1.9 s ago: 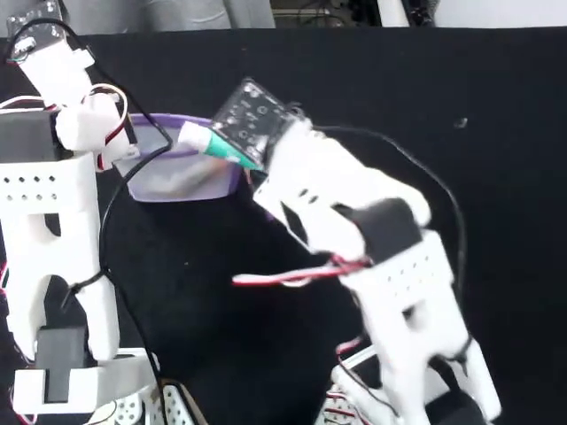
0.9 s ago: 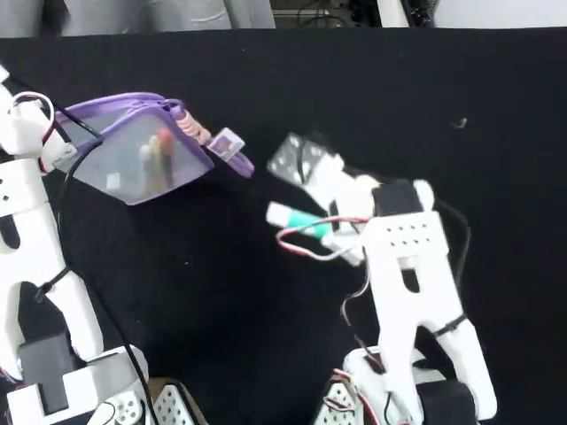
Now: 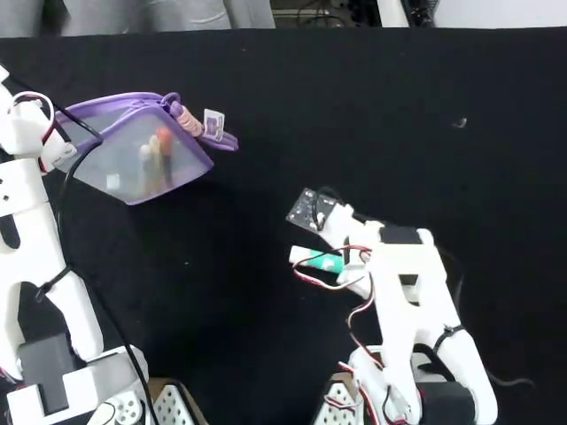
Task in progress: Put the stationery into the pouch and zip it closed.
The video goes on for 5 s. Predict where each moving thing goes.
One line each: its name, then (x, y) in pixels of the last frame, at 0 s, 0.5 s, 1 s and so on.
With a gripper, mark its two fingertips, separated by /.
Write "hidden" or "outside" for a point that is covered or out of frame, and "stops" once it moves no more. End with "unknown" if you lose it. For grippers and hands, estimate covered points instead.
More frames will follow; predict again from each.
purple mesh zipper pouch: (136, 148) (137, 148) (138, 148) (139, 149) (194, 154) (198, 158) (190, 160) (183, 161) (178, 161) stops
green and white glue stick: (325, 262) hidden hidden hidden hidden (318, 110) (286, 104) (246, 97) (214, 98) (194, 114) (179, 162)
pen with orange cap: (167, 159) (167, 160) (168, 161) (169, 162) (216, 173) (220, 176) (211, 176) (202, 176) (196, 175) hidden hidden
left gripper: (91, 140)/(88, 145) (93, 140)/(90, 145) (95, 140)/(92, 145) (97, 140)/(94, 145) (165, 143)/(161, 148) (172, 145)/(168, 150) (164, 145)/(161, 151) (157, 145)/(153, 151) (152, 145)/(149, 151) stops
right gripper: (332, 274)/(337, 254) (318, 262)/(325, 244) (303, 251)/(313, 233) (289, 240)/(301, 223) (319, 170)/(345, 155) (291, 98)/(322, 80) (262, 75)/(290, 59) (236, 66)/(261, 53) (211, 66)/(235, 56) (188, 86)/(209, 77) (180, 95)/(226, 67)

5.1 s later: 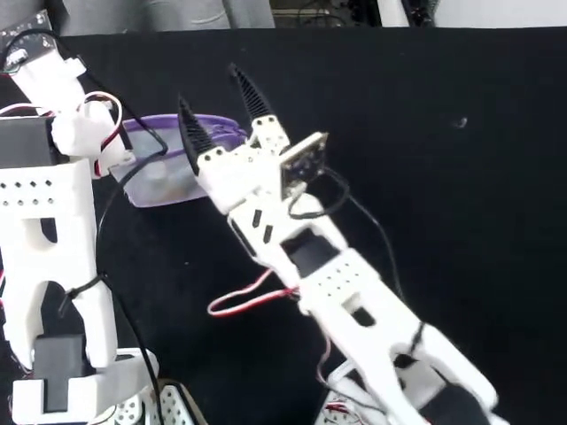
purple mesh zipper pouch: (177, 160) (174, 160) (172, 160) (171, 160) (170, 158) (167, 159) (167, 160) (167, 160) (167, 159) (165, 148) (164, 146)
green and white glue stick: (176, 174) (172, 176) (168, 178) (165, 178) (163, 176) (159, 177) (160, 178) (162, 177) (164, 176) (160, 168) (157, 169)
left gripper: (151, 145)/(147, 151) (148, 145)/(144, 151) (144, 145)/(141, 151) (143, 145)/(139, 151) (141, 145)/(138, 150) (139, 145)/(136, 150) (142, 142)/(136, 151) (148, 132)/(137, 151) (154, 123)/(139, 151) (147, 102)/(131, 146) (141, 101)/(127, 145)
right gripper: (179, 96)/(231, 64) (196, 118)/(243, 92) (212, 141)/(256, 121) (227, 152)/(265, 134) (227, 149)/(259, 133) (219, 152)/(244, 141) (219, 154)/(240, 142) (216, 151)/(234, 140) (213, 148)/(227, 138) (223, 132)/(234, 124) (229, 141)/(245, 129)

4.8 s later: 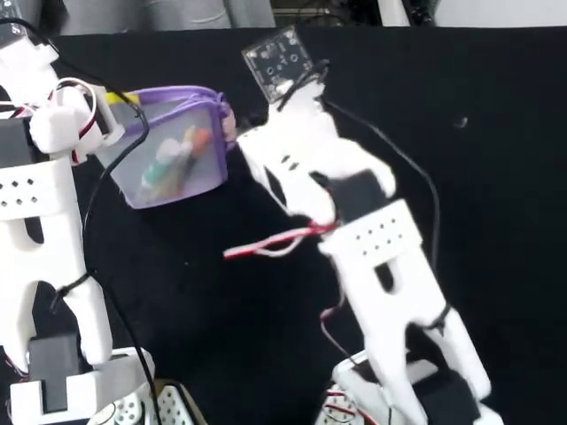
purple mesh zipper pouch: (165, 146) (163, 146) (170, 157) (176, 166) (170, 169) (164, 164) (178, 158) (216, 163) (254, 168) (293, 135) (340, 131)
green and white glue stick: (158, 168) (156, 169) (164, 178) (172, 186) (166, 186) (158, 181) (170, 178) (205, 182) (240, 185) (278, 158) (323, 153)
pen with orange cap: (189, 162) (188, 162) (191, 170) (196, 177) (191, 179) (187, 176) (196, 170) (218, 171) (241, 172) (302, 161) (354, 163)
left gripper: (140, 97)/(125, 144) (144, 105)/(129, 145) (153, 122)/(133, 157) (162, 142)/(140, 171) (146, 145)/(128, 173) (136, 136)/(113, 169) (141, 123)/(107, 163) (146, 119)/(105, 162) (151, 116)/(104, 162) (154, 116)/(104, 163) (171, 125)/(117, 165)
right gripper: (235, 129)/(247, 119) (221, 159)/(241, 144) (222, 163)/(244, 144) (222, 166)/(247, 142) (217, 170)/(238, 153) (212, 170)/(227, 160) (230, 154)/(241, 145) (279, 125)/(290, 117) (327, 96)/(338, 88) (368, 56)/(380, 48) (397, 72)/(409, 64)

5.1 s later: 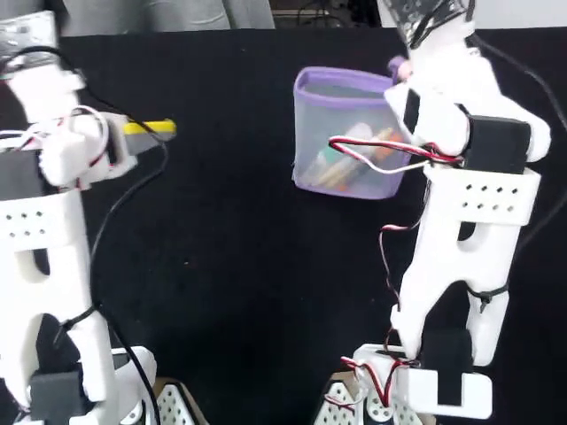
purple mesh zipper pouch: (350, 133) (297, 161) (274, 146) (273, 141) (273, 140) (281, 134) (283, 134) (282, 136) (282, 138) (289, 153) (290, 157)
green and white glue stick: (332, 154) hidden (277, 161) (276, 154) (276, 152) (279, 148) (282, 148) (284, 150) (287, 152) (287, 169) (288, 171)
pen with orange cap: (363, 165) hidden (260, 172) (257, 167) (257, 166) (264, 162) (266, 160) (265, 160) (265, 159) hidden hidden
left gripper: (175, 127)/(120, 166) (205, 140)/(141, 173) (208, 147)/(145, 175) (215, 150)/(151, 178) (243, 152)/(177, 177) (269, 166)/(198, 171) (272, 171)/(201, 164) (271, 173)/(199, 156) (269, 175)/(198, 148) (285, 177)/(216, 143) (297, 166)/(254, 142)
right gripper: (403, 78)/(415, 71) (305, 105)/(315, 96) (272, 85)/(283, 76) (277, 74)/(288, 66) (278, 72)/(289, 64) (301, 66)/(312, 58) (311, 73)/(322, 65) (317, 84)/(328, 76) (323, 94)/(334, 86) (328, 119)/(338, 110) (331, 136)/(341, 127)

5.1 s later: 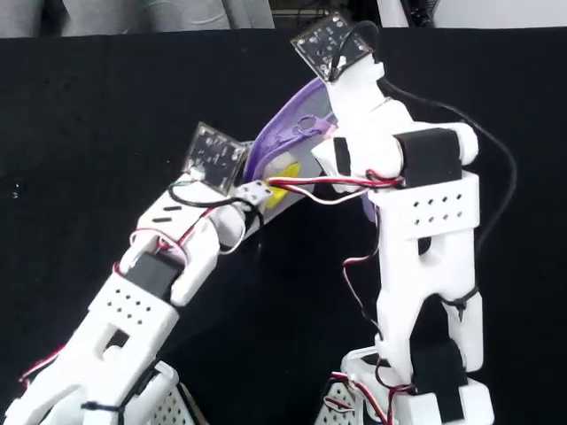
purple mesh zipper pouch: (290, 157) (280, 148) (272, 150) (267, 187) (248, 214) (230, 235) (228, 241) (235, 231) (228, 224) (222, 222) (222, 221)
green and white glue stick: (289, 171) (285, 164) hidden hidden hidden hidden (231, 265) (239, 259) (232, 248) stops
left gripper: (299, 163)/(262, 142) (276, 145)/(267, 140) (267, 160)/(254, 154) (278, 182)/(266, 173) (268, 188)/(257, 180) (254, 194)/(241, 188) (249, 193)/(230, 187) (259, 183)/(231, 174) (252, 172)/(204, 157) (200, 193)/(147, 185) (169, 221)/(141, 215)
right gripper: (331, 139)/(341, 130) (327, 122)/(337, 113) (341, 75)/(350, 66) (359, 69)/(368, 60) (344, 98)/(354, 90) (329, 129)/(338, 121) (327, 143)/(335, 135) (333, 146)/(340, 138) (338, 150)/(346, 141) (337, 148)/(352, 137) (360, 160)/(382, 140)

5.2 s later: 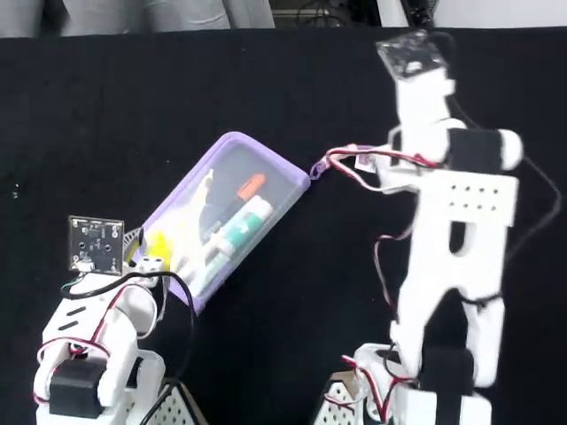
left gripper: (160, 232)/(144, 227) (157, 251)/(147, 245) (147, 268)/(139, 263) stops
right gripper: (372, 166)/(396, 142) (434, 195)/(455, 179) (425, 248)/(439, 243) (428, 268)/(439, 267) (430, 282)/(439, 283) stops

